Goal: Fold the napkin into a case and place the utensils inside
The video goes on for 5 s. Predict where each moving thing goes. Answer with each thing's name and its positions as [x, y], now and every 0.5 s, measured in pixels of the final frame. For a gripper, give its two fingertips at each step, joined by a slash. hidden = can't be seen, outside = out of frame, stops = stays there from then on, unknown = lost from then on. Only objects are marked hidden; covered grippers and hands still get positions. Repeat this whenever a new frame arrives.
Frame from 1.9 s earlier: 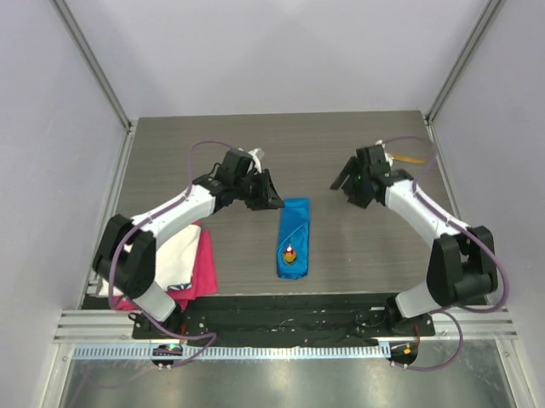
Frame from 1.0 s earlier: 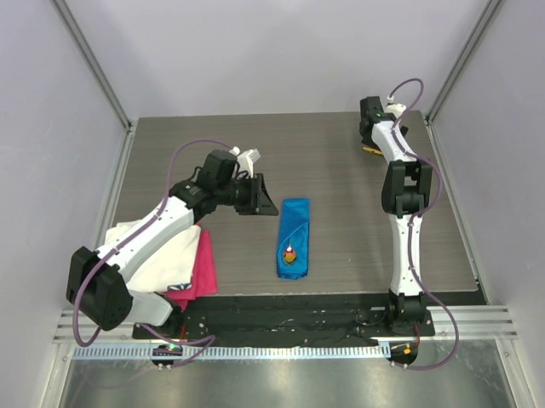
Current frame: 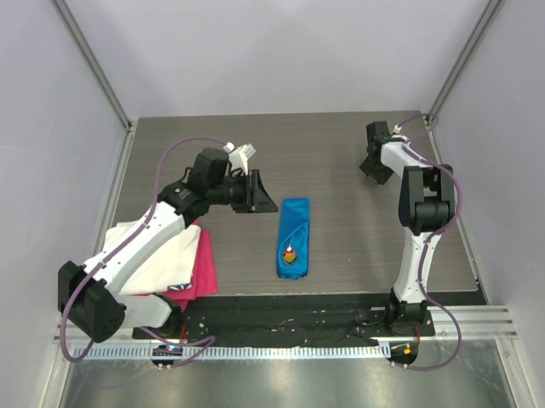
orange knife: hidden hidden [387, 151] [374, 165] [350, 211] [347, 220] [346, 221] [344, 219] stops
robot's left gripper: [271, 209]/[278, 208] [266, 208]/[273, 207] [269, 212]/[280, 210] [272, 212]/[287, 209] [302, 229]/[316, 228] [307, 232]/[321, 231] [303, 226]/[316, 226] [301, 231]/[317, 232] [315, 235]/[330, 237] [321, 234]/[334, 237] [329, 235]/[333, 236]
robot's right gripper: [368, 176]/[379, 183] [366, 181]/[383, 188] [380, 163]/[391, 166] [373, 172]/[374, 172] [350, 217]/[350, 217] [347, 211]/[355, 215] [343, 222]/[353, 224] [345, 222]/[345, 222] [339, 221]/[340, 222] stops

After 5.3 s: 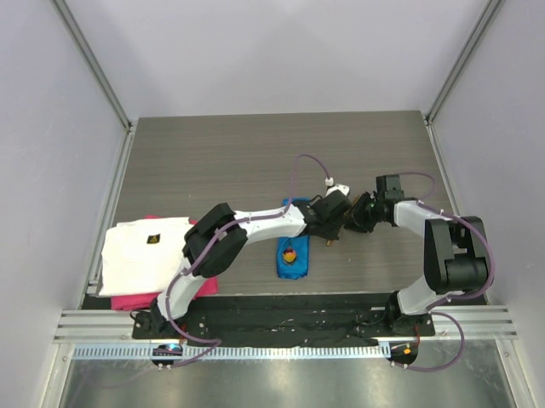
orange knife: [343, 218] hidden hidden [317, 201] [305, 196] [292, 200] [281, 216] [274, 238] [270, 251] hidden hidden
robot's left gripper: [333, 235]/[334, 235] [333, 234]/[333, 234] [325, 236]/[331, 238] [298, 211]/[314, 211] [291, 226]/[303, 224] [286, 225]/[286, 225] [271, 249]/[271, 249] [266, 264]/[266, 264] [263, 270]/[264, 271] stops
robot's right gripper: [341, 222]/[345, 226] [341, 216]/[351, 223] [339, 217]/[339, 217] [321, 200]/[321, 200] [306, 190]/[306, 190] [301, 187]/[313, 190] [298, 219]/[315, 192] [287, 243]/[290, 219] [283, 250]/[281, 234] [279, 256]/[276, 246] [279, 258]/[278, 254]

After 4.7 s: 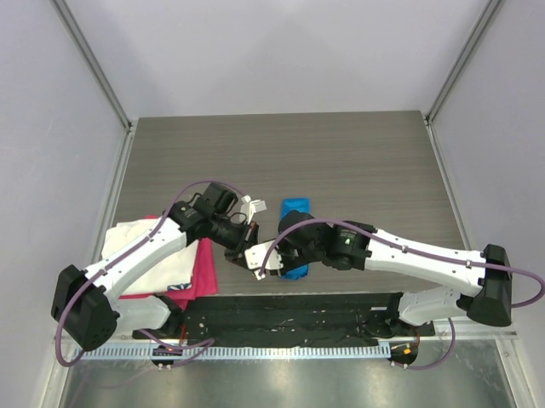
orange knife: hidden hidden hidden hidden hidden [302, 268] [302, 269] [301, 262] [301, 256] stops
robot's left gripper: [265, 273]/[265, 273] [264, 272]/[264, 272] [259, 246]/[267, 244] [242, 229]/[246, 226] [280, 243]/[281, 242] [292, 256]/[293, 255] [287, 264]/[288, 264] [289, 263]/[290, 263] [289, 261]/[289, 261] [286, 267]/[286, 267] [290, 256]/[291, 256]
robot's right gripper: [278, 258]/[275, 248] [279, 260]/[278, 257] [282, 258]/[281, 255] [305, 234]/[307, 232] [303, 262]/[305, 261] [301, 258]/[303, 258] [301, 259]/[303, 259] [300, 251]/[302, 251] [301, 244]/[303, 245] stops

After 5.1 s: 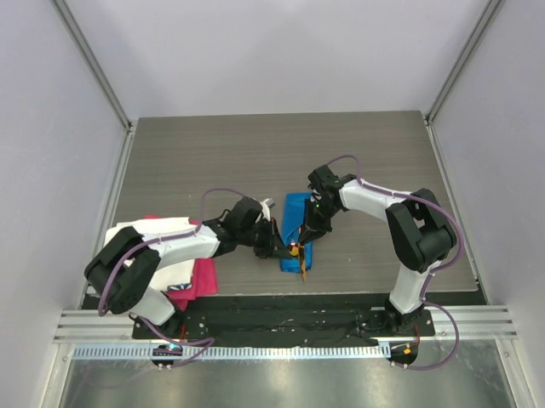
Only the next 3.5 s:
orange knife: [302, 252] [302, 249] [303, 243] [303, 239] [304, 235] stops
robot's left gripper: [291, 257]/[291, 257] [288, 265]/[289, 265] [289, 265]/[289, 265] [289, 265]/[289, 265] [289, 265]/[289, 265] [286, 266]/[286, 266] [286, 257]/[286, 257] [268, 245]/[271, 245]
robot's right gripper: [302, 240]/[305, 241] [303, 238]/[305, 238] [304, 232]/[306, 232] [304, 228]/[306, 229] [306, 224]/[308, 224] [301, 219]/[312, 222] [308, 219]/[321, 222] [329, 214]/[352, 215]

